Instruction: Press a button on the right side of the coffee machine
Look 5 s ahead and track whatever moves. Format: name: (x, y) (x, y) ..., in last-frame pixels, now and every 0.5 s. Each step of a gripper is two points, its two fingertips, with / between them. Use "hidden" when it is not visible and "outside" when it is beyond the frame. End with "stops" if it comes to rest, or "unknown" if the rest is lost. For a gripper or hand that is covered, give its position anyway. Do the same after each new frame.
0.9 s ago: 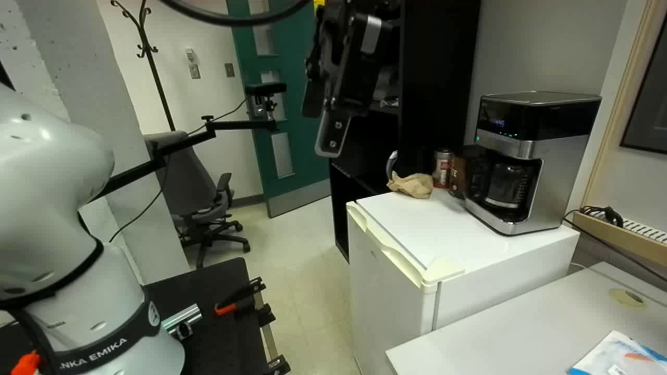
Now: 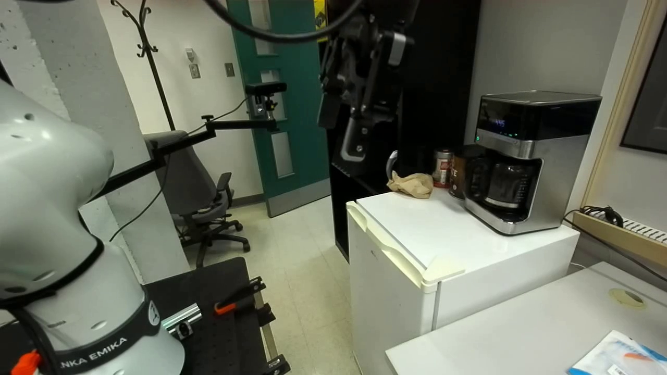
gripper: (348, 165)/(325, 134) (429, 171)/(385, 161) (470, 182)/(449, 185) (493, 165)/(493, 165) (512, 137)/(512, 137) (519, 135)/(519, 136) (513, 140)/(512, 140) stops

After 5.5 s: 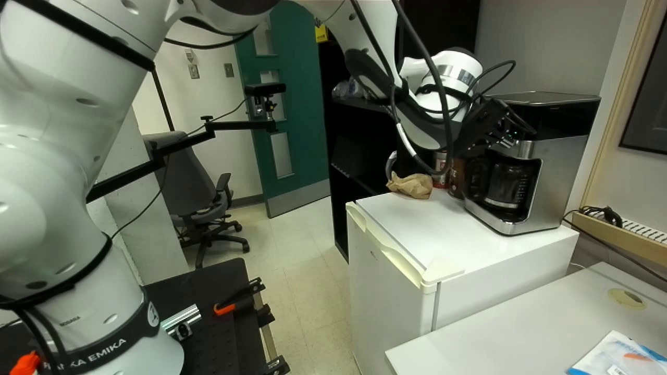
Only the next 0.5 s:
gripper: (510, 144)/(510, 144) (498, 154)/(497, 155)

